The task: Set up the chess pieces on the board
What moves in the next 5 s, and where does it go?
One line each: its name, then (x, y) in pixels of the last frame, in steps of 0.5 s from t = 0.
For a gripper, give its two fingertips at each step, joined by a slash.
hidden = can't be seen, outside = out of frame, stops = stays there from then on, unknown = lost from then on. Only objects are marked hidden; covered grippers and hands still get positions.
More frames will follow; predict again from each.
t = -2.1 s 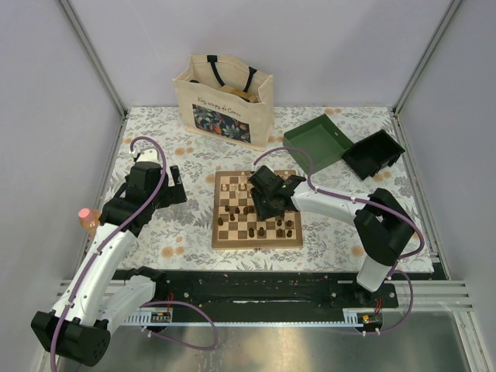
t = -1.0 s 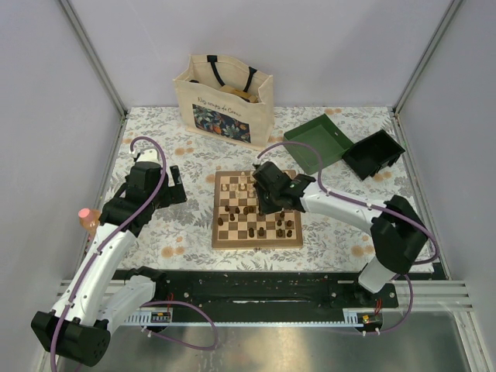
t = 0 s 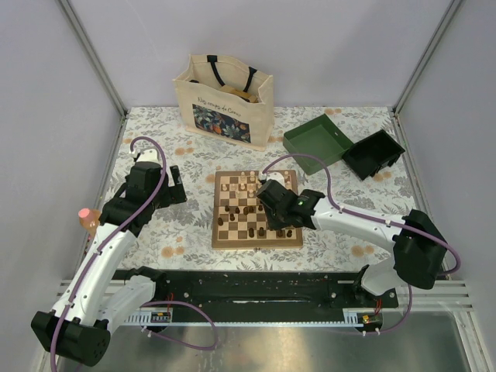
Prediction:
robot's left gripper: (153, 196)/(182, 190) (153, 196)/(182, 190) (153, 196)/(182, 190) (153, 196)/(182, 190) (153, 196)/(182, 190) (153, 196)/(182, 190) (153, 196)/(182, 190) (153, 196)/(181, 190) (151, 196)/(180, 190) (142, 198)/(171, 189) (142, 198)/(171, 189)
robot's right gripper: (270, 223)/(273, 223) (269, 228)/(271, 227) (271, 231)/(273, 230) (268, 232)/(274, 230) (268, 226)/(277, 223) (275, 215)/(285, 213) (261, 209)/(271, 206) (243, 207)/(253, 205) (222, 215)/(233, 211) (213, 217)/(223, 213) (214, 221)/(223, 217)

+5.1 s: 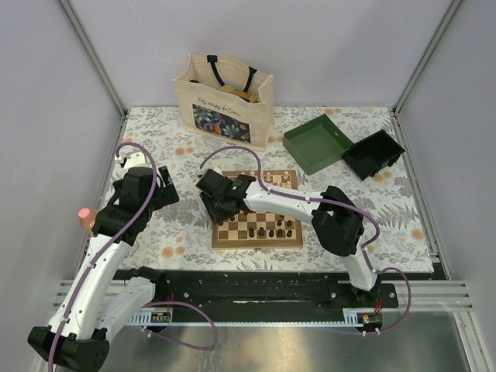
dark chess bishop: (220, 222) (219, 222) hidden hidden hidden hidden (241, 233) stops
robot's right gripper: (214, 220)/(222, 217) (217, 220)/(220, 219) (227, 226)/(230, 225) (236, 228)/(238, 227) (238, 229)/(240, 228) stops

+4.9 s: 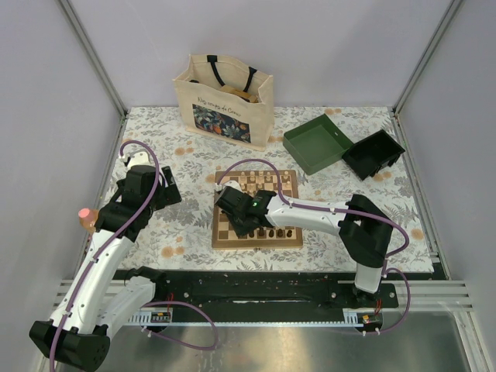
robot's right gripper: (240, 231)/(242, 230) (240, 231)/(242, 230) (240, 233)/(246, 229) (233, 228)/(241, 224) (243, 222)/(251, 217) (248, 226)/(255, 222) (250, 230)/(256, 226) (252, 230)/(255, 227) (251, 229)/(253, 228) (248, 231)/(255, 226) (245, 217)/(255, 212)

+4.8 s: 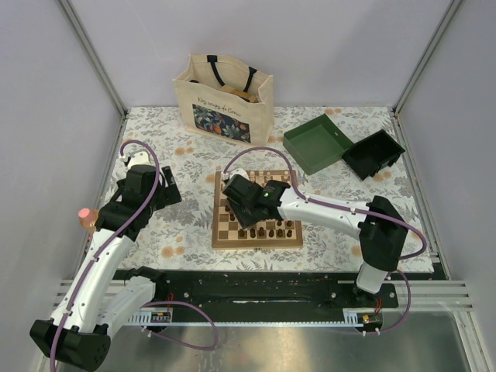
dark chess knight: hidden (246, 210) (246, 210) (246, 210) (246, 210) (245, 210) (245, 210) (245, 211) hidden hidden (230, 230)
robot's right gripper: (244, 221)/(253, 216) (243, 207)/(254, 202) (238, 207)/(249, 202) (239, 210)/(248, 205) (240, 209)/(247, 205) (240, 209)/(247, 205) (241, 209)/(247, 206) (243, 209)/(246, 207) (244, 206)/(247, 204) (232, 216)/(235, 214) (228, 228)/(231, 226)

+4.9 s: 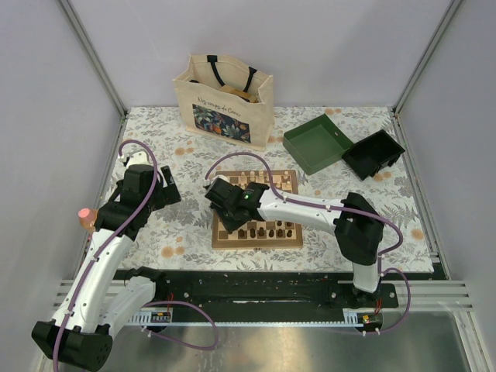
dark chess rook: hidden hidden hidden hidden hidden hidden (232, 217) (231, 219) (229, 221) (227, 223) (222, 232)
robot's right gripper: (228, 228)/(231, 226) (229, 231)/(232, 229) (229, 232)/(234, 229) (225, 232)/(235, 225) (227, 218)/(237, 212) (228, 216)/(237, 211) (230, 216)/(238, 212) (228, 215)/(234, 212) (230, 215)/(232, 214) (226, 220)/(228, 219) (220, 230)/(222, 229)

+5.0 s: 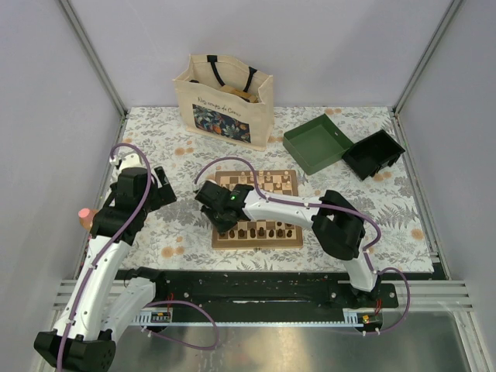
robot's right gripper: (219, 231)/(222, 229) (219, 232)/(222, 230) (216, 231)/(223, 226) (227, 206)/(235, 201) (255, 202)/(264, 199) (269, 196)/(277, 194) (271, 195)/(278, 193) (278, 202)/(285, 201) (279, 210)/(286, 209) stops

